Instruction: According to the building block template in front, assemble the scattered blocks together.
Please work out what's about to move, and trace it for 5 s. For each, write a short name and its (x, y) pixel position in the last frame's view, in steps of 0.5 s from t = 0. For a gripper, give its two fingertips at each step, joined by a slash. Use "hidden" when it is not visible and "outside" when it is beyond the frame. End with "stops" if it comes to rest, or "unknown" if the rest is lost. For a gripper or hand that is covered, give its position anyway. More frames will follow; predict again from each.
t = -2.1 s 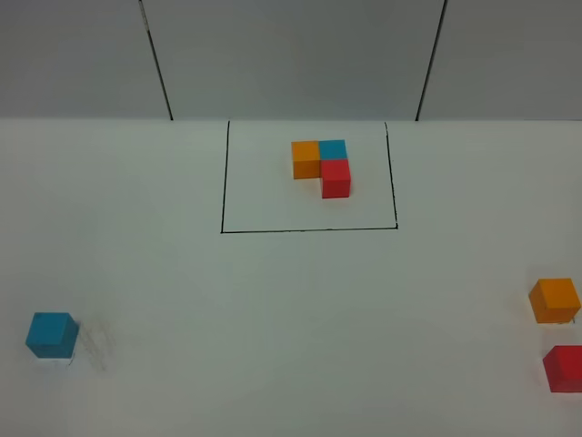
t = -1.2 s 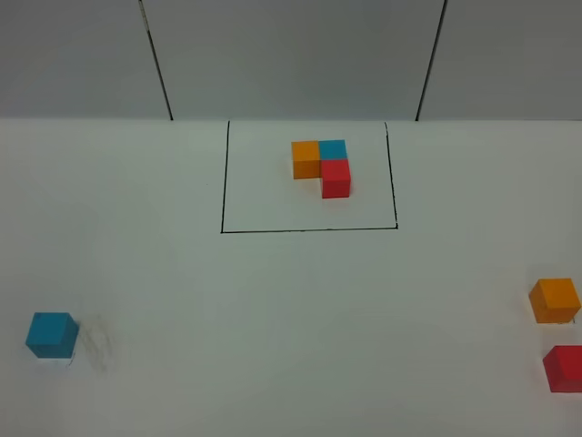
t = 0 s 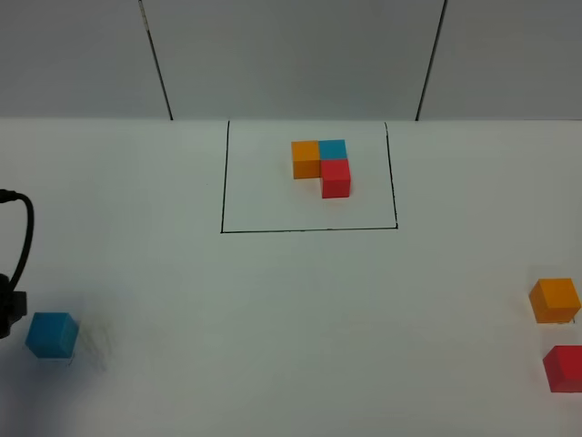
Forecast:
blue cube: (53, 335) (53, 335) (53, 335) (74, 323) (134, 289) (194, 254) hidden (347, 306) stops
left gripper: (18, 310)/(0, 319) (52, 324)/(3, 331) (72, 331)/(16, 336) (97, 322)/(53, 322) (154, 294)/(120, 284) (210, 267)/(187, 247) (293, 296)/(289, 266) (339, 328)/(343, 290) (337, 314)/(344, 276) (326, 277)/(339, 244) (315, 240)/(333, 213)

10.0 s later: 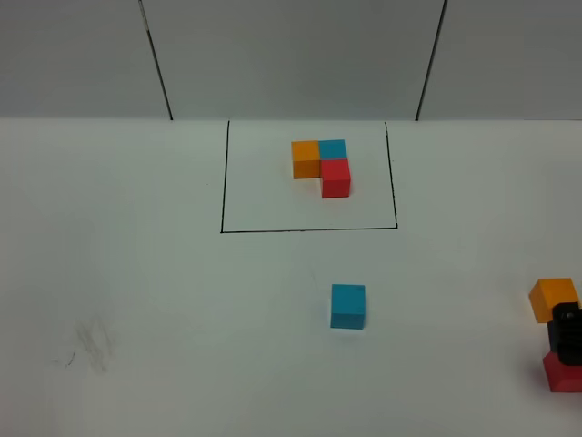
red cube: (567, 369) (567, 369) (567, 369) (560, 374) (522, 385) (438, 396) (373, 385) (344, 379) (343, 370) (348, 361) (349, 354)
right gripper: (562, 355)/(580, 355) (550, 362)/(580, 362) (538, 369)/(580, 369) (542, 373)/(578, 375) (502, 381)/(546, 387) (415, 397)/(461, 404) (350, 388)/(395, 391) (322, 384)/(366, 383) (320, 374)/(365, 372) (325, 363)/(370, 363) (327, 355)/(372, 356)

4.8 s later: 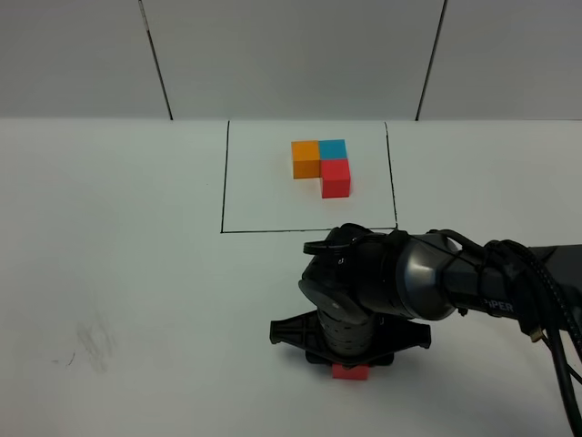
red cube: (350, 357) (349, 350) (347, 344) (346, 339) stops
right gripper: (327, 358)/(373, 359) (326, 352)/(371, 353) (325, 346)/(369, 348) (324, 342)/(368, 345) (323, 340)/(366, 342) (314, 341)/(377, 342) (304, 338)/(392, 338) (319, 264)/(409, 259) (538, 133)/(569, 133) outside outside

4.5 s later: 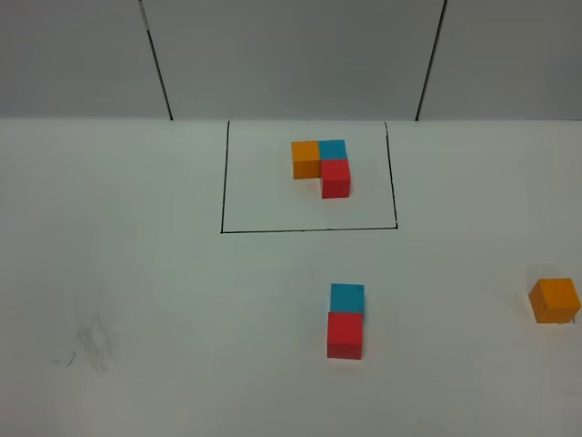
orange cube: (555, 300) (555, 300) (555, 300) (555, 300) (555, 300) (555, 300) (555, 300) (565, 285) (466, 261) (317, 258) (295, 275)
right gripper: outside outside outside (577, 238)/(580, 237) (554, 265)/(580, 260) (531, 292)/(580, 283) (520, 304)/(580, 294) (545, 290)/(580, 278) (456, 293)/(472, 255) (320, 290)/(321, 250) (295, 306)/(296, 265)

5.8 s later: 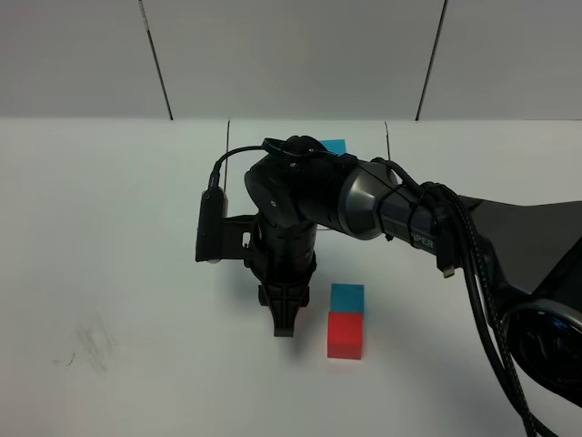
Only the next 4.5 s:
orange cube: hidden (288, 309) (296, 313) hidden hidden hidden (314, 307) (317, 306) (319, 305) hidden
right gripper: (284, 324)/(286, 282) (286, 336)/(288, 293) (298, 345)/(297, 300) (306, 342)/(301, 296) (312, 337)/(307, 292) (316, 339)/(311, 293) (320, 340)/(314, 294) (324, 339)/(317, 294) (325, 339)/(320, 293) (323, 341)/(321, 291)

